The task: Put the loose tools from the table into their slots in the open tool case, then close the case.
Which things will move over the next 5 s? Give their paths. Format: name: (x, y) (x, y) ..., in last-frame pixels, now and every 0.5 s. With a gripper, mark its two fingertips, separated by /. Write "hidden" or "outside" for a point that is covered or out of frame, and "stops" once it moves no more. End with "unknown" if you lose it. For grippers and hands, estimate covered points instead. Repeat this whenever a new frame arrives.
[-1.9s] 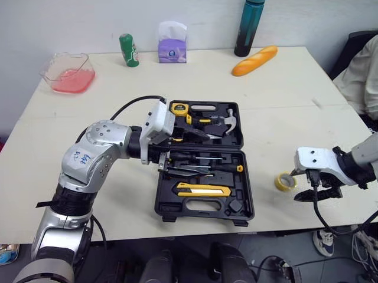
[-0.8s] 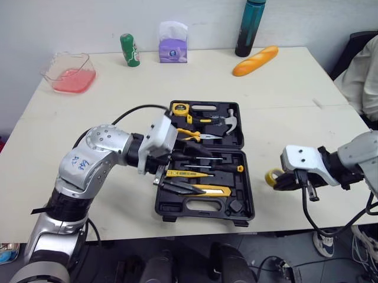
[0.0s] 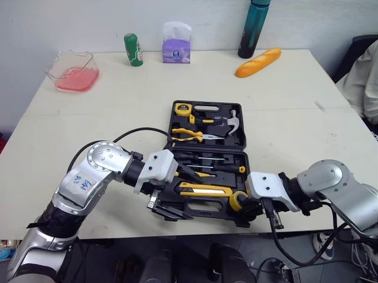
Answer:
yellow tape roll: (239, 201) (239, 205) (239, 206) (238, 206) (239, 207) (239, 207) (247, 208) (246, 209) (246, 209) (246, 209) (249, 209)
black tool case: (206, 162) (206, 162) (206, 162) (206, 162) (206, 162) (206, 162) (212, 166) (211, 167) (210, 167) (210, 167) (213, 167)
left gripper: (203, 181)/(193, 218) (207, 177)/(197, 213) (206, 174)/(196, 210) (204, 173)/(194, 208) (183, 161)/(177, 181) (161, 149)/(160, 154) (168, 152)/(168, 155) (165, 155)/(165, 158) (169, 144)/(169, 147) (174, 139)/(174, 142) (175, 137)/(175, 140)
right gripper: (239, 202)/(239, 213) (231, 192)/(234, 212) (229, 194)/(231, 208) (228, 200)/(228, 204) (248, 178)/(247, 181) (267, 157)/(267, 159) (253, 152)/(253, 154) (253, 153)/(252, 155) (249, 135)/(249, 138) (238, 138)/(238, 141) (241, 136)/(241, 139)

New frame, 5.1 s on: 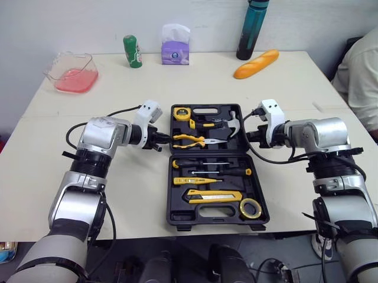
yellow tape roll: (250, 209) (249, 210) (252, 212) (250, 206) (237, 188) (230, 187) hidden hidden hidden hidden hidden
black tool case: (214, 167) (213, 168) (213, 169) (213, 162) (209, 133) (203, 156) (205, 167) (205, 166) (210, 165) (215, 166) (217, 167)
left gripper: (175, 137)/(175, 140) (177, 140)/(177, 143) (177, 141)/(177, 144) (176, 136)/(176, 139) (171, 115)/(171, 119) (143, 140)/(152, 157) (114, 149)/(123, 167) (154, 126)/(155, 131) (165, 135)/(164, 139) (181, 136)/(179, 139) (219, 141)/(217, 144)
right gripper: (242, 135)/(242, 139) (242, 136)/(242, 139) (242, 136)/(242, 140) (243, 132)/(243, 136) (245, 116)/(244, 121) (253, 146)/(248, 167) (270, 187)/(267, 213) (245, 203)/(245, 211) (244, 190)/(244, 194) (255, 185)/(255, 188) (264, 182)/(263, 184)

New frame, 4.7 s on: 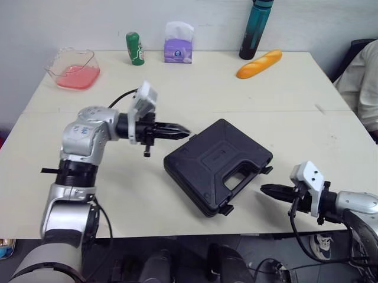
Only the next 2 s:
left gripper: (191, 131)/(190, 134) (237, 148)/(236, 151) (234, 162)/(232, 165) (218, 176)/(216, 179) (206, 186)/(203, 189)
right gripper: (261, 187)/(260, 189) (266, 178)/(265, 180) (257, 187)/(256, 190) (244, 201)/(243, 204) (233, 212)/(233, 216)

